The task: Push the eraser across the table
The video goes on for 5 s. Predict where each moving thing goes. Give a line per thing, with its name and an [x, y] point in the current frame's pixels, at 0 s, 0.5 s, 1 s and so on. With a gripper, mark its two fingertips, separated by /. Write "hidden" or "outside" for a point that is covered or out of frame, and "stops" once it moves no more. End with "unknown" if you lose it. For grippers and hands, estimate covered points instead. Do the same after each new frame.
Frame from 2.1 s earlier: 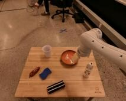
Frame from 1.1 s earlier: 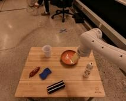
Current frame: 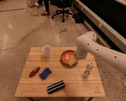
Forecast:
robot's right gripper: [82, 60]/[69, 65] [75, 66]/[67, 71] [70, 73]/[68, 74] [67, 76]/[66, 77] [64, 77]/[63, 78] [62, 78]/[61, 79] [62, 81]/[62, 82] [64, 83]/[64, 84] [66, 84]/[65, 85] [69, 83]/[69, 84] [70, 85]/[70, 86]

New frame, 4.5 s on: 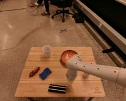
black and white striped eraser: [57, 89] [57, 89] [57, 89] [57, 89] [57, 89] [57, 89] [57, 89] [55, 89] [51, 89] [47, 89] [42, 89]
robot's right gripper: [69, 83]/[69, 84] [70, 85]/[70, 86] [71, 87]/[70, 87] [71, 87]/[70, 88] [71, 87]/[71, 88] [70, 89]/[70, 89] [67, 89]/[67, 90] [64, 89]/[64, 90] [61, 89]/[60, 89] [56, 88]/[56, 89] [52, 89]/[51, 90]

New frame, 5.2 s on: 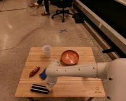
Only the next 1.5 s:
black and white striped eraser: [40, 89] [35, 89] [31, 89] [30, 89]
robot's right gripper: [50, 89]/[49, 90] [45, 90]/[44, 91] [41, 90]/[40, 91] [38, 90]/[38, 90]

